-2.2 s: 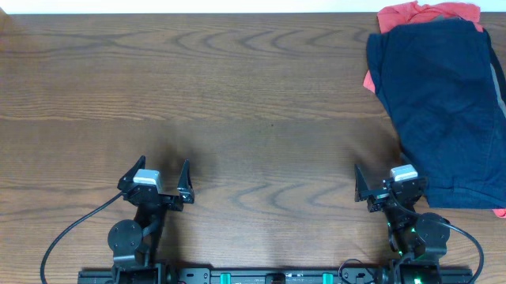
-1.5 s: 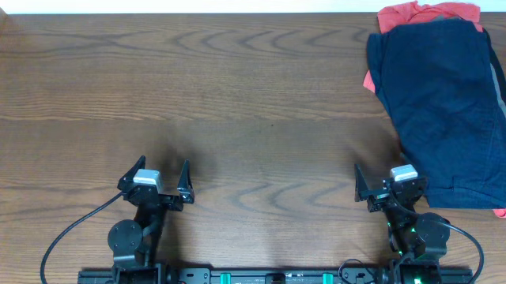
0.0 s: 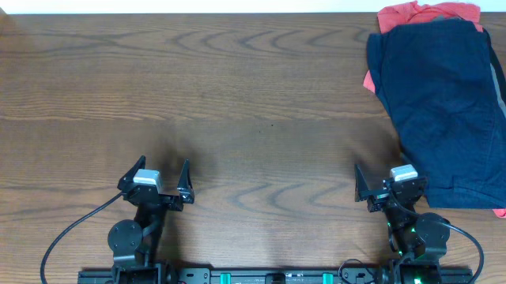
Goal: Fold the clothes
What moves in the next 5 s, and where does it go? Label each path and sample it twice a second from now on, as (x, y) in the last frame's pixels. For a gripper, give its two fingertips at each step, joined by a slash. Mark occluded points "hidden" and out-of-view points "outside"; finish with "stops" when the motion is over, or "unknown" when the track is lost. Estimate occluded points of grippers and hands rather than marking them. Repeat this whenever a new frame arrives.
robot's left gripper: (146, 155)/(187, 161) (146, 155)/(187, 161) (146, 155)/(187, 161) (146, 155)/(187, 161) (146, 155)/(187, 161) (145, 155)/(186, 160) (143, 156)/(185, 160) (140, 154)/(182, 157) (140, 141)/(181, 141) (155, 148)/(190, 144) (163, 141)/(197, 138)
robot's right gripper: (356, 165)/(398, 155) (356, 165)/(398, 155) (356, 165)/(398, 155) (356, 165)/(398, 155) (356, 165)/(398, 155) (357, 164)/(399, 153) (364, 154)/(410, 144) (372, 145)/(422, 135) (366, 109)/(410, 101) (347, 112)/(380, 108) (457, 111)/(487, 131)

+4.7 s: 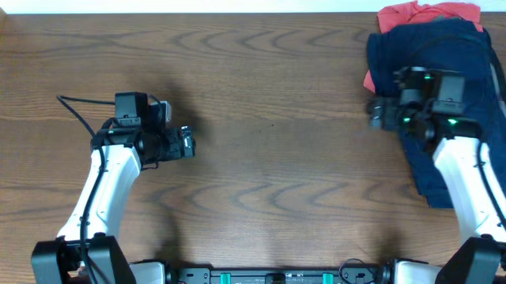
navy blue shorts: (446, 109) (446, 109) (446, 109) (446, 109) (446, 109) (446, 108) (439, 103) (394, 82) (283, 115) (279, 121) (273, 127)
robot's left gripper: (160, 145)/(194, 142) (163, 141)/(197, 138) (163, 141)/(197, 138) (163, 141)/(197, 138) (163, 141)/(197, 138) (163, 141)/(197, 138) (160, 137)/(195, 134) (106, 138)/(144, 125) (98, 143)/(135, 128) (97, 141)/(134, 125) (111, 142)/(145, 128)
robot's right gripper: (371, 106)/(405, 108) (489, 127)/outside (493, 145)/outside (502, 142)/outside (491, 143)/(500, 153) (492, 142)/(492, 142) (429, 90)/(429, 90) (287, 79)/(287, 79) (200, 147)/(211, 139) (247, 117)/(277, 106) (226, 160)/(248, 146)

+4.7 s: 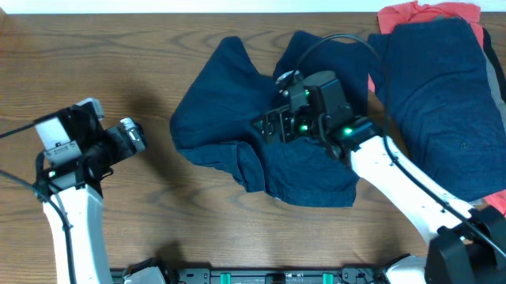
navy blue shorts: (277, 123) (271, 129) (268, 133) (268, 133) (268, 133) (268, 133) (261, 130) (249, 126) (239, 123) (236, 125) (234, 128)
robot's left gripper: (106, 140)/(141, 126) (108, 141)/(142, 127) (111, 130)/(145, 118) (165, 82)/(198, 83) (173, 84)/(205, 86) (159, 104)/(193, 106) (157, 107)/(191, 109) (139, 110)/(175, 109) (132, 118)/(167, 115) stops
robot's right gripper: (250, 124)/(280, 113) (218, 182)/(229, 170) (235, 162)/(259, 144) (278, 110)/(310, 95) (287, 112)/(321, 103) (297, 129)/(331, 125) (311, 109)/(344, 112) (285, 83)/(316, 76) (247, 85)/(272, 65) (263, 96)/(295, 82) (320, 117)/(351, 113)

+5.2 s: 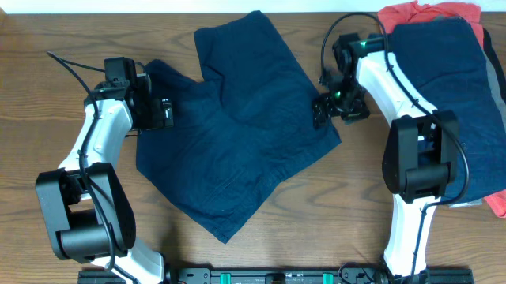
navy blue shorts: (232, 129) (249, 118) (265, 107) (278, 98) (278, 98) (278, 98) (270, 103) (254, 107) (256, 104) (259, 100) (261, 99)
robot's left gripper: (132, 120)/(168, 117) (132, 120)/(168, 117) (135, 118)/(170, 115) (138, 118)/(172, 114) (157, 114)/(190, 111) (189, 117)/(206, 117) (188, 130)/(189, 129) (182, 117)/(183, 117) (228, 87)/(250, 87) (192, 95)/(227, 91) (163, 140)/(198, 131)
robot's right gripper: (316, 127)/(344, 124) (326, 124)/(326, 124) (338, 67)/(338, 67) (347, 53)/(371, 52) (313, 64)/(348, 57) (305, 69)/(338, 63) (303, 106)/(337, 104) (289, 127)/(320, 124) (288, 125)/(319, 123) stops

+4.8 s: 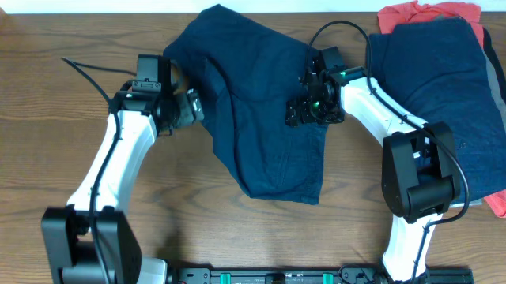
navy blue shorts: (261, 99) (261, 99) (261, 99) (261, 99) (261, 99) (260, 100) (255, 103) (242, 113) (240, 116) (240, 116) (244, 113)
robot's left gripper: (162, 120)/(197, 110) (176, 137)/(209, 128) (220, 112)/(250, 110) (203, 110)/(234, 105) (187, 119)/(217, 112) (200, 118)/(212, 115) (187, 118)/(187, 118) (132, 161)/(132, 160) (110, 183)/(144, 163) (94, 167)/(129, 144) (93, 165)/(129, 142)
robot's right gripper: (287, 121)/(318, 119) (287, 121)/(318, 119) (286, 120)/(318, 118) (287, 121)/(318, 119) (287, 121)/(318, 119) (286, 120)/(318, 119) (286, 120)/(318, 119) (286, 120)/(318, 118) (290, 128)/(323, 127) (279, 139)/(313, 136) (291, 143)/(324, 136)

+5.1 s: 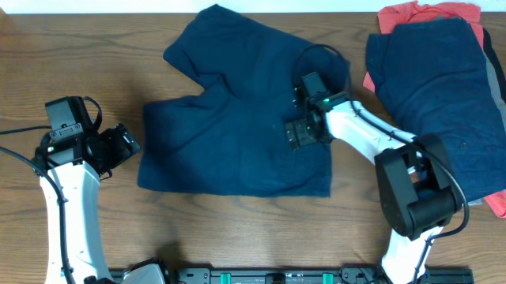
navy blue shorts: (245, 112) (267, 107) (280, 104) (280, 104) (280, 104) (280, 104) (279, 104) (277, 104) (275, 103) stops
robot's left gripper: (94, 165)/(129, 142) (98, 164)/(133, 142) (122, 177)/(156, 155) (183, 205)/(200, 180) (214, 196)/(230, 171) (209, 214)/(231, 184) (217, 202)/(232, 185) (221, 189)/(222, 188) (211, 182)/(212, 181) (206, 186)/(207, 185) (205, 186)/(206, 185)
robot's right gripper: (295, 140)/(328, 132) (335, 116)/(369, 111) (338, 89)/(377, 93) (364, 130)/(395, 144) (364, 147)/(395, 166) (364, 147)/(395, 166) (364, 151)/(395, 169) (364, 150)/(393, 168) (346, 157)/(366, 171) (351, 160)/(367, 172) (361, 161)/(361, 161)

